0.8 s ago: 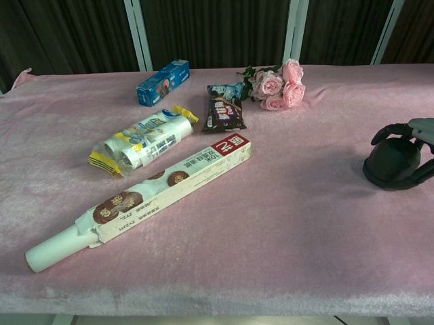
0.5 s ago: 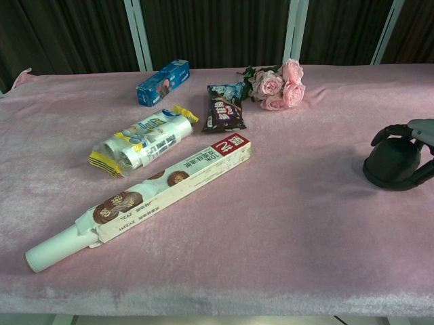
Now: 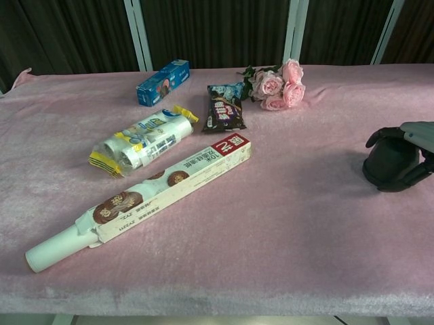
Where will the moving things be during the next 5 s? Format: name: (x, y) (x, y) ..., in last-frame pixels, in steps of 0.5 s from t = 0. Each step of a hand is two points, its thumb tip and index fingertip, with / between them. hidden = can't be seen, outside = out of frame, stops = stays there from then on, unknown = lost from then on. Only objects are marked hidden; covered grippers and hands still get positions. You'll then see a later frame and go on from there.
black dice cup: (392, 159) (396, 152) (404, 78) (417, 97) (418, 65) (415, 54) (403, 122) (404, 162) (404, 163) (403, 162) (405, 150)
black round dice tray: (389, 173) (392, 165) (398, 92) (412, 115) (414, 81) (410, 68) (397, 138) (399, 175) (399, 176) (398, 175) (396, 173)
five-fingered robot hand: (379, 188)/(367, 146) (380, 177)/(378, 141) (394, 108)/(388, 68) (410, 129)/(403, 85) (405, 95)/(401, 54) (399, 83)/(396, 43) (392, 154)/(383, 110) (393, 191)/(377, 142) (402, 191)/(376, 126) (408, 179)/(390, 127) (410, 160)/(403, 126)

